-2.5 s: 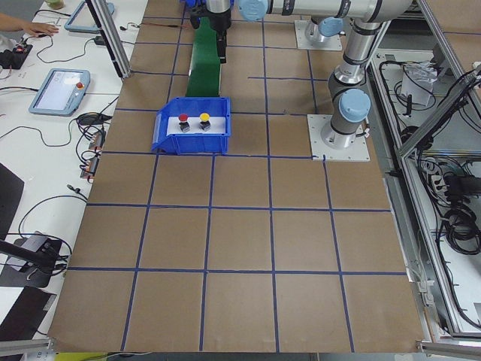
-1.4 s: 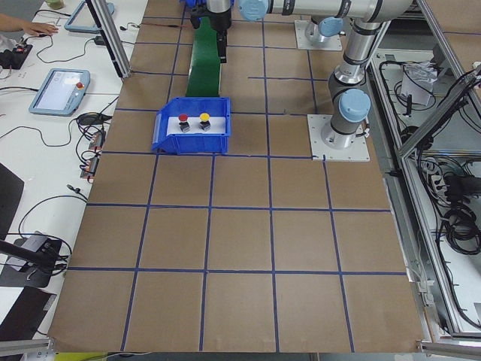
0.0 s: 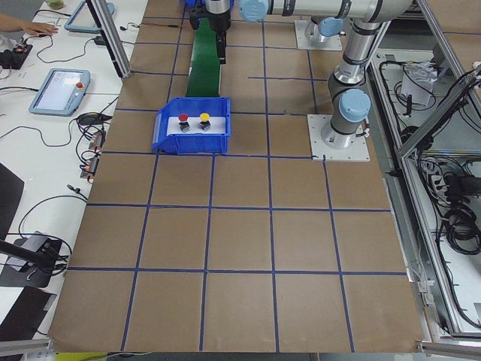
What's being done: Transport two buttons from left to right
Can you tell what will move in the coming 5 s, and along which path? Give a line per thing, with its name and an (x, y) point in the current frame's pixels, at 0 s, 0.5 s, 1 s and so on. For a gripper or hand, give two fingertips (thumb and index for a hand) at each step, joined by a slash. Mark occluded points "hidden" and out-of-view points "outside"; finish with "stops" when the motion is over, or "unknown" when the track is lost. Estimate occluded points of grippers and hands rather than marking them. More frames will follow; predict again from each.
robot's left gripper: (223, 64)/(223, 49) (223, 65)/(224, 49) (223, 65)/(223, 50) (219, 75)/(220, 60) (210, 99)/(211, 82) (204, 122)/(204, 104) (201, 131)/(199, 113) (201, 121)/(199, 104) (208, 123)/(203, 107) (210, 126)/(203, 112) (207, 127)/(201, 113)

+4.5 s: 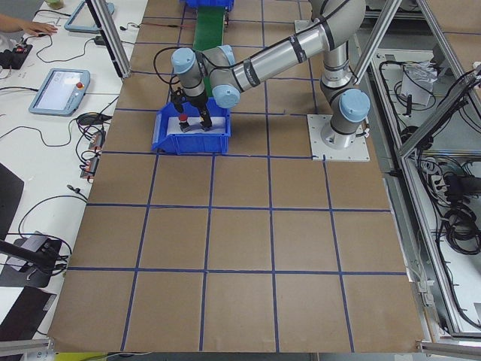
yellow push button: (204, 122) (204, 122) (204, 121) (204, 119) (203, 105) (201, 91) (200, 88) (199, 84) stops
robot's left gripper: (210, 126)/(203, 112) (207, 127)/(201, 113) (205, 125)/(201, 117) (203, 122)/(200, 116) (201, 113)/(199, 106) (200, 93)/(198, 86) (199, 79)/(201, 72) (196, 78)/(200, 72) (195, 84)/(198, 78) (196, 85)/(199, 79) (192, 80)/(199, 67)

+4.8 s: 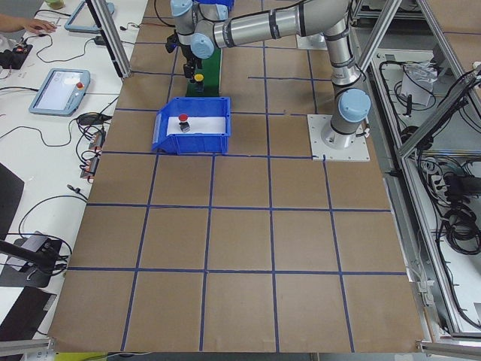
yellow push button: (199, 83) (199, 81) hidden hidden hidden hidden hidden hidden hidden hidden (201, 63)
red push button: (184, 123) (184, 123) (184, 123) (184, 123) (184, 123) (184, 122) (184, 122) (183, 121) (188, 108) (194, 93) (197, 82)
human hand: (48, 23)/(56, 27) outside outside outside (38, 26)/(44, 29) stops
robot's left gripper: (194, 83)/(200, 71) (186, 85)/(191, 71) (177, 113)/(178, 97) (182, 122)/(177, 106) (184, 128)/(177, 113) (186, 130)/(179, 117) (186, 129)/(182, 121) (184, 126)/(181, 121) (186, 118)/(183, 113) (192, 99)/(190, 94) (198, 85)/(197, 79)
robot's right gripper: outside outside outside outside outside outside outside (216, 4)/(202, 1) stops

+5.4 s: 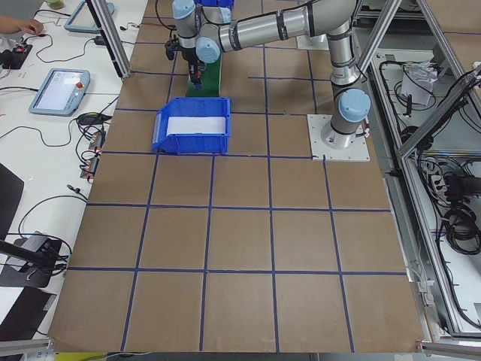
yellow push button: (201, 62) hidden hidden hidden (202, 54) (203, 53) (203, 51) (203, 49) (204, 47) stops
robot's left gripper: (196, 84)/(196, 79) (198, 88)/(198, 83) (197, 89)/(198, 84) (194, 88)/(195, 80) (191, 80)/(194, 66) (199, 71)/(202, 57) (213, 64)/(214, 50) (214, 63)/(216, 48) (216, 67)/(217, 52) (221, 68)/(222, 53) (223, 67)/(223, 53)

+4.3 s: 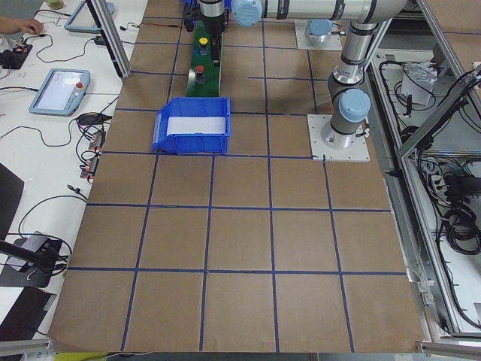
yellow push button: (204, 46) (204, 44) (204, 43) (204, 41) (204, 40) (204, 38) (204, 36) (204, 35) (205, 33) stops
red push button: (200, 74) (200, 72) (201, 70) (201, 68) (201, 66) (201, 64) (201, 63) (201, 61) (202, 59) stops

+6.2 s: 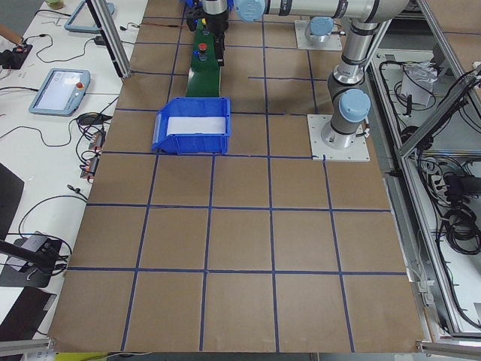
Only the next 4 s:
red push button: (202, 52) (202, 50) (203, 48) (203, 47) (203, 45) (203, 43) stops

